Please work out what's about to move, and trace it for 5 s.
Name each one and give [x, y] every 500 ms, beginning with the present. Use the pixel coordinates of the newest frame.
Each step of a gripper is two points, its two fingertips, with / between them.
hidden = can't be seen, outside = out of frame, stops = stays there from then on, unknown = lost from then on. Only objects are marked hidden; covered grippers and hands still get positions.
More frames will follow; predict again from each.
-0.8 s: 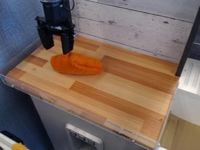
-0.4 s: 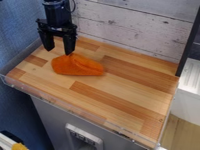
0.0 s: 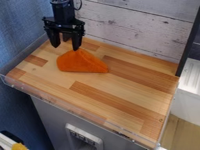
orange cloth: [80, 61] [82, 60] [84, 58] [86, 59] [87, 61] [88, 63] [91, 65] [96, 68] [98, 71] [100, 75] [99, 77]
black robot gripper: [57, 46]/[76, 49] [63, 49]/[75, 51] [69, 52]/[75, 53] [73, 55]/[76, 55] [74, 58]/[78, 59] [76, 62]/[80, 62] [79, 64]/[83, 65] [85, 65]/[88, 66] [87, 67]/[91, 68] [88, 66]/[96, 69] [80, 55]/[96, 60]

